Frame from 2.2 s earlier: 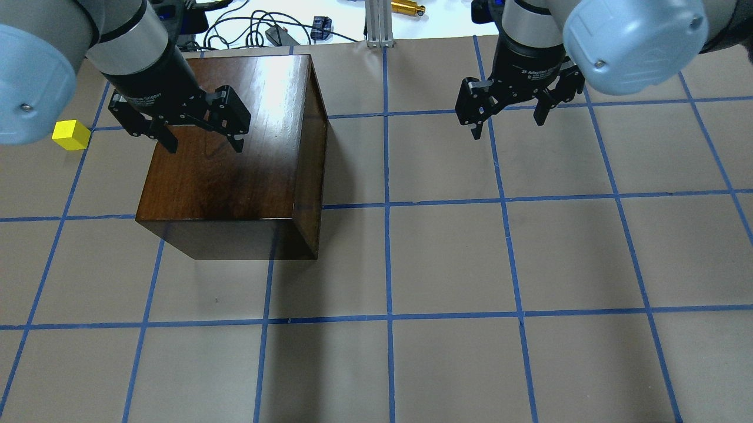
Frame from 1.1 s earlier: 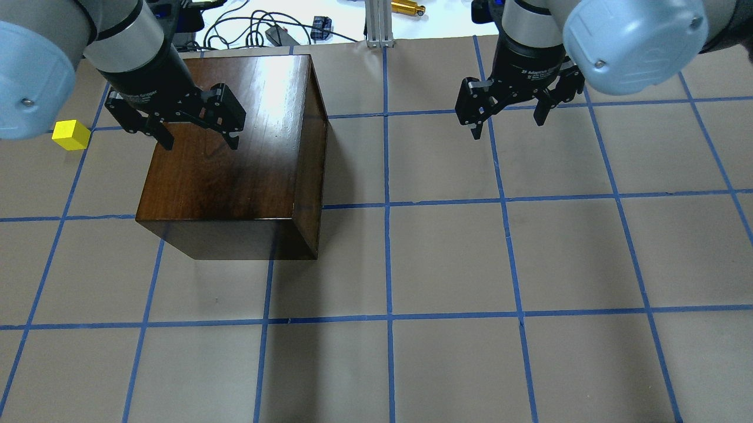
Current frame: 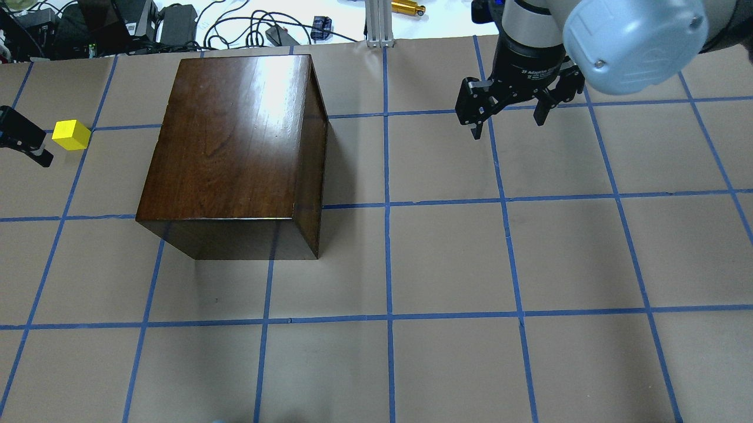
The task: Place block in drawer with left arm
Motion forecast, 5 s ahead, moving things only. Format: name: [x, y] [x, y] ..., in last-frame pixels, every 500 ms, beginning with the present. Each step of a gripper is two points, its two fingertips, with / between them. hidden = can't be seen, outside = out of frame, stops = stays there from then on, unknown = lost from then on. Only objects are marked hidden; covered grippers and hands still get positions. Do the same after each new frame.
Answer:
wooden drawer: hidden hidden hidden hidden hidden hidden hidden hidden [183, 155] [164, 156] [147, 157]
robot's left gripper: outside/[50, 161] [12, 166]/[58, 164] [72, 161]/[105, 157] [112, 156]/[137, 148] [134, 159]/[157, 151] [146, 164]/[168, 155] [149, 166]/[171, 158] [143, 166]/[166, 158] [124, 170]/[147, 161] [102, 177]/[126, 167] [74, 188]/[98, 178]

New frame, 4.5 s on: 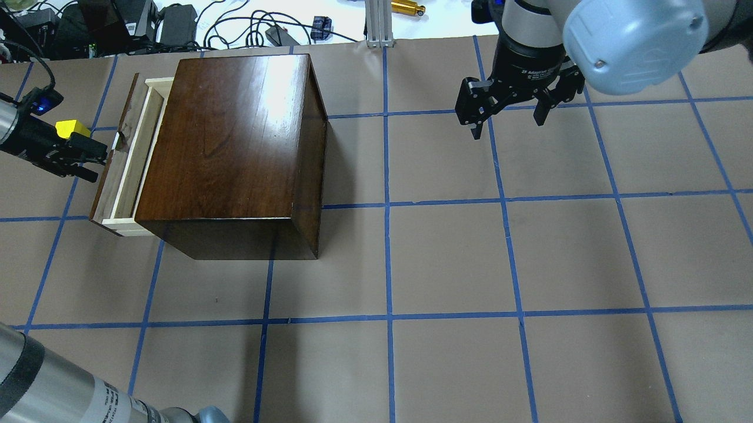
wooden drawer: [162, 156] [146, 157] [138, 157] stops
robot's left gripper: [100, 178]/[123, 168] [73, 189]/[97, 178] [45, 190]/[72, 180] [22, 177]/[54, 170] outside/[39, 149] [49, 134]/[102, 125] [161, 108]/[218, 105] [179, 104]/[236, 103] [177, 104]/[234, 103] [170, 102]/[227, 102] [69, 96]/[123, 100]

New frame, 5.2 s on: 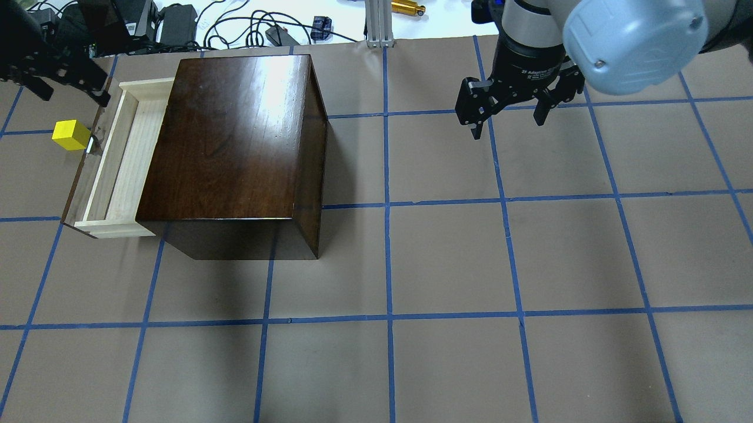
robot's left gripper: [27, 95]/[77, 104] [9, 73]/[46, 92] [24, 75]/[37, 104] [38, 86]/[28, 120] [51, 106]/[38, 138] [62, 116]/[50, 147] [69, 119]/[57, 150] [77, 123]/[67, 154] [78, 124]/[69, 154] [79, 131]/[73, 149] [79, 130]/[73, 148]

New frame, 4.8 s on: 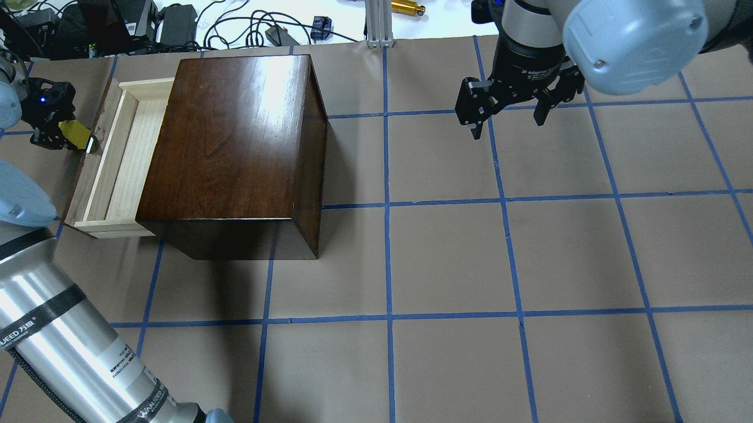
yellow block: [74, 134] [74, 134] [60, 125] [62, 125] [70, 126] [79, 129] [125, 151] [132, 163] stops
robot's left gripper: [79, 130]/[73, 148] [78, 130]/[73, 148] [70, 124]/[64, 142] [39, 110]/[31, 130] [36, 109]/[27, 132] [101, 132]/[94, 154] [137, 149]/[132, 170] [128, 134]/[121, 170] [90, 124]/[91, 168] [68, 143]/[100, 176] [122, 142]/[176, 148]

